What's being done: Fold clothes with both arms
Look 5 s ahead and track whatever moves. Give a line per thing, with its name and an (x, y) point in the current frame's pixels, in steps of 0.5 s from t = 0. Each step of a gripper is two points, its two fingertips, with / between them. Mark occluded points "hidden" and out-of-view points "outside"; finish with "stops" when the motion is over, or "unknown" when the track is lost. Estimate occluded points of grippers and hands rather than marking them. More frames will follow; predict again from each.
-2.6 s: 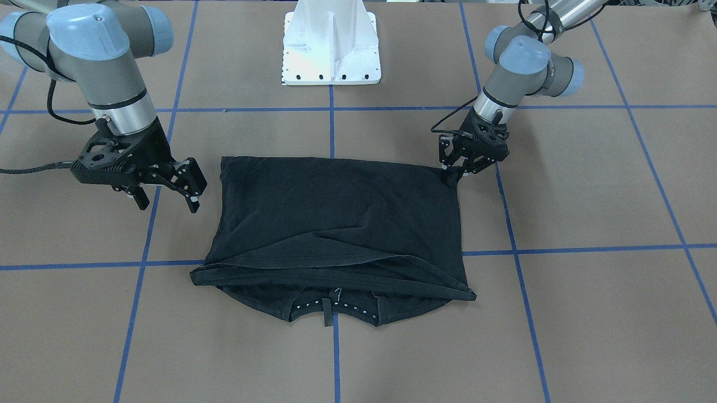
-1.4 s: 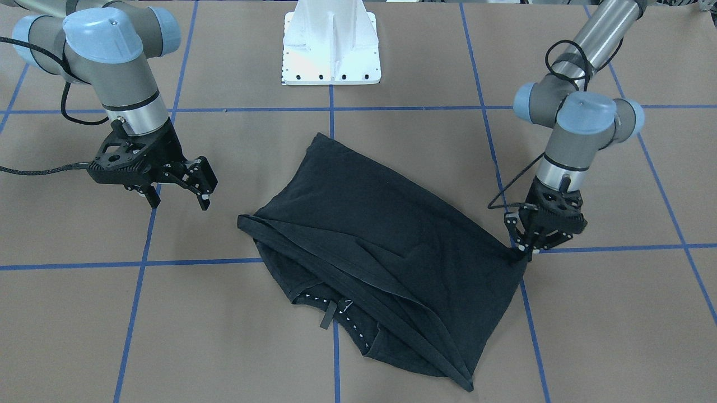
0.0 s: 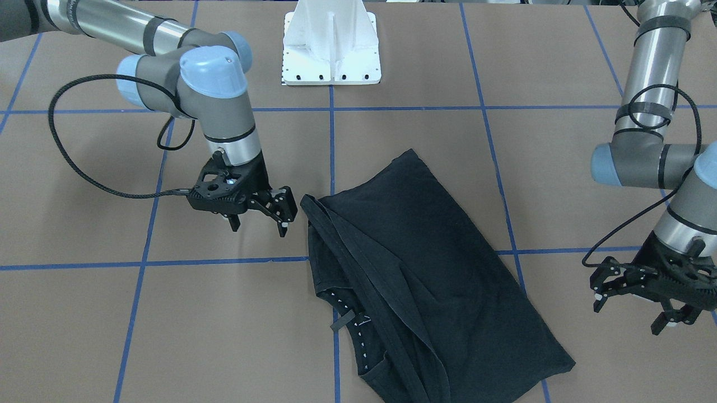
black T-shirt: (425, 290) (425, 290) (425, 290) (425, 290) (425, 290) (425, 290) (425, 290) (409, 276) (393, 262) (388, 258) (383, 254)
robot's left gripper: (650, 332)/(596, 311) (651, 320)/(597, 301) (649, 318)/(597, 300) (648, 317)/(595, 299) (648, 317)/(596, 299) (647, 317)/(595, 299) (647, 316)/(595, 298) (647, 315)/(595, 297) stops
robot's right gripper: (280, 234)/(237, 229) (324, 267)/(286, 261) (329, 272)/(302, 268) (328, 276)/(305, 273) (323, 280)/(303, 277) (321, 279)/(317, 279) (324, 275)/(323, 275) (316, 228)/(315, 228) (313, 184)/(312, 184) (300, 186)/(299, 186) (295, 185)/(290, 186)

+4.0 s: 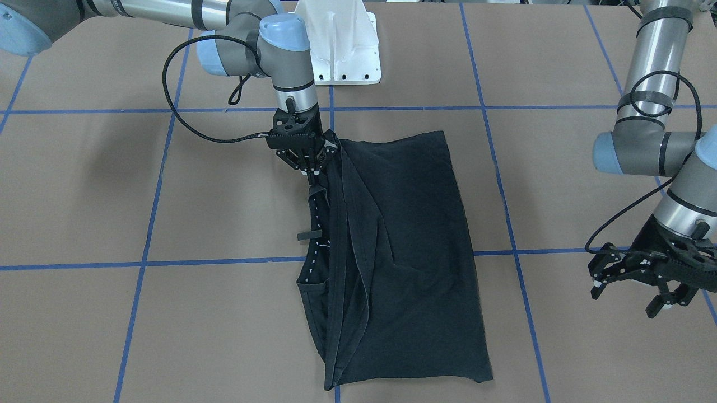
black T-shirt: (393, 262) (388, 258) (383, 254) (382, 254) (381, 253) (381, 253) (381, 253) (381, 253) (380, 253) (372, 244) (367, 240)
robot's right gripper: (313, 184)/(313, 184) (300, 186)/(300, 186) (294, 185)/(290, 186) (318, 179)/(288, 181) (341, 160)/(308, 162) (340, 152)/(318, 153) (332, 151)/(318, 152) (326, 152)/(325, 152) (307, 150)/(306, 150) (289, 130)/(289, 130) (296, 131)/(279, 133)

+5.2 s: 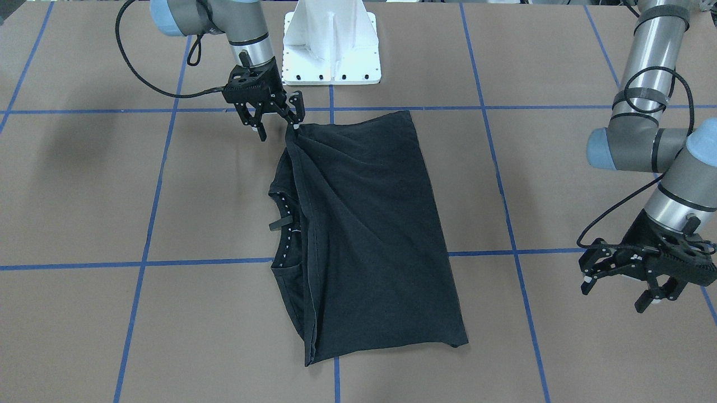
robot's left gripper: (634, 309)/(583, 292) (546, 256)/(504, 240) (458, 168)/(426, 154) (436, 133)/(405, 125) (429, 125)/(398, 119) (419, 120)/(391, 114) (414, 120)/(392, 116) (414, 120)/(393, 116) (412, 120)/(394, 117) (408, 120)/(397, 118) (405, 121)/(403, 120)
robot's right gripper: (294, 139)/(264, 141) (275, 156)/(236, 159) (259, 158)/(219, 160) (254, 159)/(214, 161) (253, 160)/(214, 161) (254, 160)/(214, 161) stops

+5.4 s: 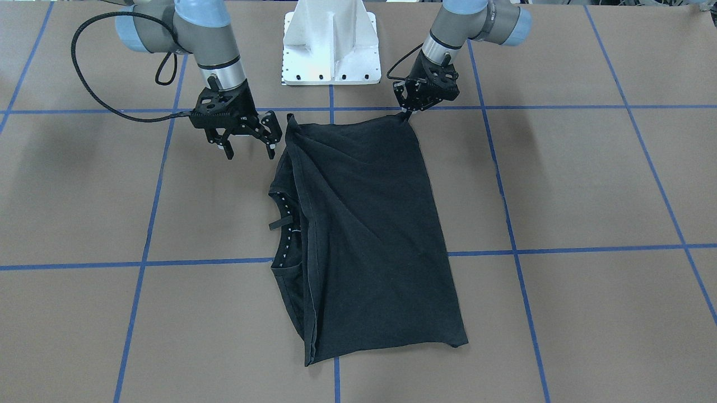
black T-shirt: (365, 238) (365, 238) (365, 238) (365, 238) (365, 238) (365, 238) (365, 238) (365, 238) (365, 238) (358, 214) (348, 183)
robot's left gripper: (404, 120)/(403, 120) (403, 120)/(403, 120) (404, 120)/(403, 120) (404, 120)/(404, 120) (404, 120)/(403, 120) (403, 120)/(403, 120) (403, 120)/(403, 120) (403, 119)/(402, 119) (403, 120)/(402, 119) (400, 115)/(400, 115) (401, 79)/(401, 78)
robot's right gripper: (271, 158)/(234, 159) (303, 157)/(269, 155) (304, 155)/(277, 153) (299, 157)/(283, 156) (296, 158)/(282, 157) (295, 158)/(279, 156) (296, 158)/(283, 156) (294, 159)/(282, 157) (292, 157)/(291, 157) (293, 141)/(291, 141) (287, 103)/(285, 103)

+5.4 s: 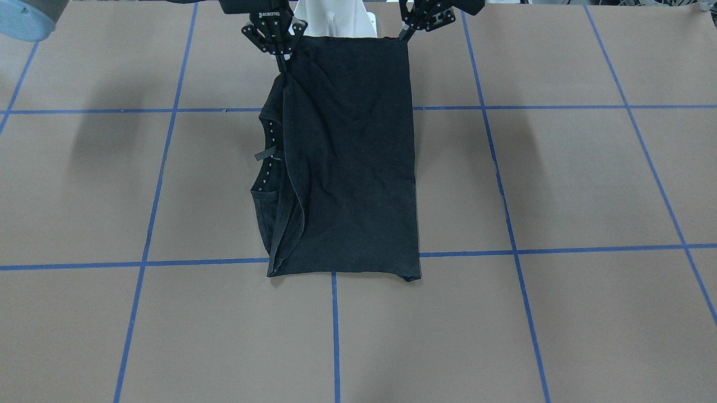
black T-shirt: (341, 160) (340, 174) (339, 188) (338, 201) (337, 214) (337, 222) (337, 228) stops
robot's left gripper: (402, 43)/(402, 43) (392, 83)/(392, 83) (402, 125)/(401, 125) (409, 164)/(408, 163) (406, 201)/(406, 201) (405, 229)/(404, 229) (409, 247)/(409, 247) (416, 253)/(415, 253) (421, 256)/(410, 255) (472, 252)/(427, 242) (486, 248)/(441, 236)
robot's right gripper: (286, 72)/(285, 72) (280, 88)/(278, 88) (284, 123)/(282, 122) (274, 149)/(273, 149) (278, 178)/(276, 177) (281, 210)/(279, 210) (281, 230)/(280, 229) (274, 240)/(272, 239) (281, 251)/(261, 246) (310, 234)/(265, 227) (330, 217)/(295, 213)

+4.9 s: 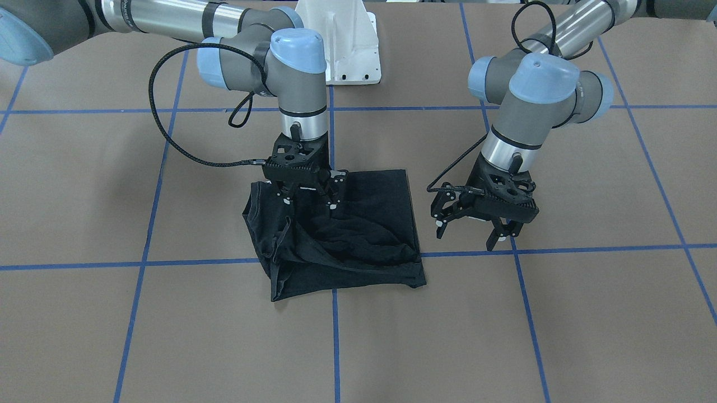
robot's left gripper: (486, 248)/(440, 236) (487, 246)/(442, 234) (488, 244)/(443, 232) (488, 244)/(443, 232) (488, 242)/(442, 230) (501, 232)/(455, 220) (567, 206)/(515, 195) (688, 190)/(628, 180) outside outside outside
robot's right gripper: (331, 217)/(292, 212) (318, 228)/(315, 227) (293, 271)/(293, 271) (288, 307)/(288, 307) (310, 300)/(281, 297) (278, 274)/(231, 272) (199, 218)/(146, 219) (99, 194)/(43, 200) outside outside outside

